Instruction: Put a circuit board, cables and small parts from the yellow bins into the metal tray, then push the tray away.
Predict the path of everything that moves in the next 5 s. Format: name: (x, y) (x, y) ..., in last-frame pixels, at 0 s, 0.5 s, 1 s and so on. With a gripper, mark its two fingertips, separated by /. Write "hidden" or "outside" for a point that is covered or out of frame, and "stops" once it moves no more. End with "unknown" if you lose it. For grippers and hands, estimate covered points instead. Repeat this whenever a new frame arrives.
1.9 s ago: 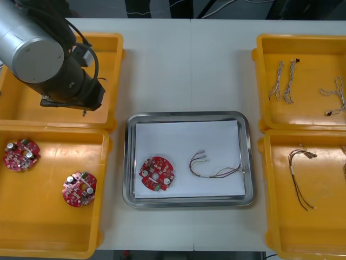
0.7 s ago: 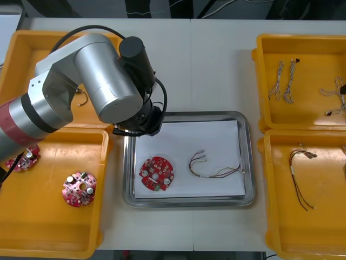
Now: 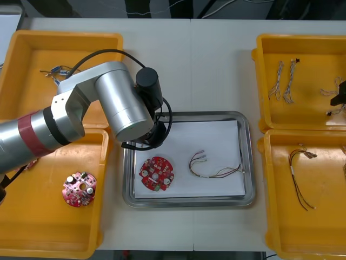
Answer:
twisted grey-white cable with black plug: (335, 97) (335, 97) (335, 97) (335, 97) (335, 98) (329, 96) (320, 94) (311, 94) stops
left gripper: (143, 132)/(151, 134) (143, 134)/(151, 135) (141, 134)/(155, 137) (137, 126)/(158, 130) (126, 108)/(148, 113) (105, 93)/(129, 95) (88, 88)/(111, 86) (76, 87)/(99, 82) (71, 91)/(92, 84) (70, 94)/(89, 86) (72, 91)/(90, 82)
right gripper: (331, 103)/(345, 113) (323, 106)/(336, 114) (319, 109)/(331, 115) (321, 111)/(328, 114) (321, 108)/(325, 111) (315, 102)/(319, 104) (304, 97)/(308, 100) (294, 95)/(299, 97) (295, 88)/(309, 94) (307, 75)/(326, 84) (313, 79)/(330, 90)

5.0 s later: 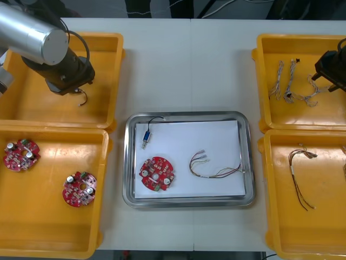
small blue solenoid with black lead: (75, 91) (75, 91) (75, 91) (75, 91) (76, 91) (79, 90) (82, 90) (84, 93) (87, 97) stops
twisted grey-white cable with black plug: (310, 94) (310, 94) (310, 94) (310, 94) (313, 89) (318, 82) (323, 74) (313, 71) (299, 70) (280, 94) (260, 124)
left gripper: (72, 91)/(90, 82) (75, 96)/(91, 85) (77, 99)/(90, 87) (76, 100)/(89, 87) (76, 98)/(89, 87) (77, 95)/(89, 86) (77, 92)/(89, 85) (79, 94)/(93, 87) (81, 98)/(98, 91) stops
right gripper: (313, 79)/(330, 90) (313, 85)/(329, 97) (311, 89)/(325, 102) (307, 91)/(320, 104) (310, 87)/(321, 98) (318, 79)/(326, 87) (326, 72)/(330, 75) (318, 70)/(321, 73) (305, 69)/(308, 72) (287, 92)/(291, 95) (269, 121)/(272, 123)

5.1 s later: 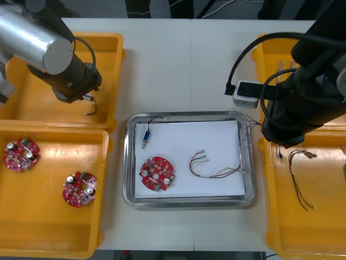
small blue solenoid with black lead: (87, 97) (87, 97) (87, 97) (87, 97) (86, 97) (85, 97) (85, 97) (85, 96) (95, 96) (120, 97) (147, 110)
twisted grey-white cable with black plug: (256, 130) (233, 136) (219, 138) stops
left gripper: (79, 97)/(97, 88) (73, 101)/(89, 90) (74, 102)/(89, 90) (79, 104)/(93, 92) (81, 103)/(92, 94) (81, 100)/(89, 94) (82, 98)/(88, 94) (82, 98)/(89, 95) (92, 98)/(100, 96) (117, 100)/(125, 98) (143, 110)/(151, 110)
right gripper: (265, 126)/(268, 129) (240, 131)/(243, 134) (224, 133)/(227, 135) (220, 134)/(223, 136) (219, 134)/(224, 137) (218, 133)/(225, 138) (224, 129)/(235, 135) (235, 121)/(249, 130) (255, 115)/(271, 124) (287, 109)/(305, 118) (327, 116)/(335, 125)

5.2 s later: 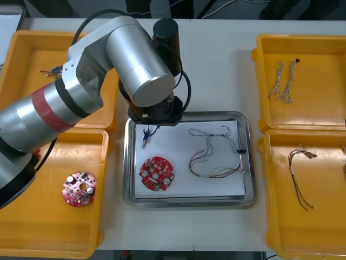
small blue solenoid with black lead: (158, 118) (167, 131) (168, 133) (168, 134) stops
left gripper: (155, 116)/(163, 117) (164, 129)/(171, 131) (164, 131)/(172, 133) (162, 130)/(172, 131) (156, 123)/(170, 125) (149, 116)/(168, 118) (122, 103)/(145, 105) (84, 99)/(109, 100) (56, 109)/(80, 110) (32, 124)/(54, 126) (9, 140)/(28, 143)
right gripper: (345, 121)/(345, 131) outside outside outside outside outside (316, 152)/(335, 162) (289, 152)/(309, 162) (256, 158)/(276, 167) (231, 167)/(252, 173) (207, 176)/(227, 180)

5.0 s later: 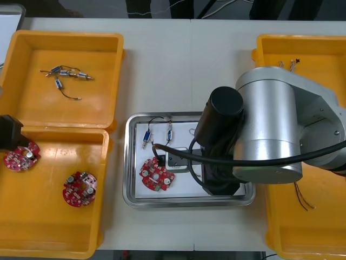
small blue solenoid with black lead: (146, 136) (146, 136) (146, 136) (146, 136) (146, 136) (146, 136) (146, 136) (146, 136) (146, 135) (146, 130) (147, 123)
small blue solenoid with black lead: (168, 136) (168, 136) (168, 136) (168, 136) (168, 136) (168, 136) (168, 136) (168, 136) (168, 135) (167, 130) (168, 123)
twisted grey-white cable with black plug: (216, 139) (216, 139) (216, 139) (216, 139) (216, 139) (216, 139) (216, 139) (216, 139) (216, 138) (215, 133) (216, 126)
metal tray lined with white paper: (189, 159) (189, 159) (189, 159) (189, 159) (189, 159) (189, 159) (189, 159) (189, 159) (188, 158) (188, 153) (188, 145)
round red circuit board: (157, 173) (157, 173) (157, 173) (157, 173) (157, 173) (157, 173) (157, 173) (157, 173) (157, 173) (156, 167) (156, 159)
multicoloured wire harness: (213, 167) (213, 167) (213, 167) (213, 167) (213, 167) (213, 167) (213, 167) (213, 167) (212, 166) (212, 160) (213, 152)
left gripper: (9, 140)/(28, 143) (8, 143)/(26, 146) (6, 147)/(25, 149) (5, 151)/(24, 153) stops
right gripper: (207, 176)/(227, 180) (202, 187)/(222, 190) (197, 197)/(218, 200) (192, 207)/(213, 210) (192, 211)/(212, 213) (192, 209)/(212, 211) (192, 206)/(213, 208) (192, 204)/(213, 205) (192, 204)/(212, 205) (191, 197)/(211, 198) (190, 188)/(210, 189)

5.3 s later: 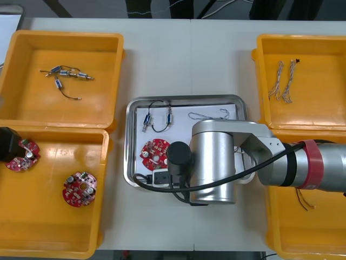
small blue solenoid with black lead: (147, 119) (150, 106) (152, 93) (153, 77) (154, 67) (156, 56) (157, 48) (153, 45) (154, 41) stops
small blue solenoid with black lead: (168, 119) (171, 106) (172, 93) (173, 77) (173, 67) (175, 56) (176, 48) (172, 45) (173, 42) stops
twisted grey-white cable with black plug: (216, 122) (217, 109) (217, 96) (217, 82) (217, 70) (218, 58) (218, 51) (214, 48) (215, 45) stops
metal tray lined with white paper: (189, 140) (190, 126) (191, 112) (190, 96) (192, 84) (194, 72) (192, 64) (190, 60) (191, 57) stops
round red circuit board: (157, 155) (158, 140) (160, 125) (160, 108) (162, 97) (165, 85) (164, 75) (161, 73) (162, 69) stops
multicoloured wire harness: (213, 147) (214, 133) (214, 119) (212, 103) (214, 90) (216, 78) (214, 71) (211, 67) (212, 63) stops
right gripper: (189, 183)/(210, 184) (189, 167)/(209, 168) (190, 151)/(209, 153) (189, 133)/(208, 135) (192, 119)/(210, 120) (195, 106)/(213, 107) (191, 97)/(209, 98) (189, 93)/(208, 94) (191, 90)/(209, 90) (190, 88)/(209, 89) (187, 91)/(206, 92)

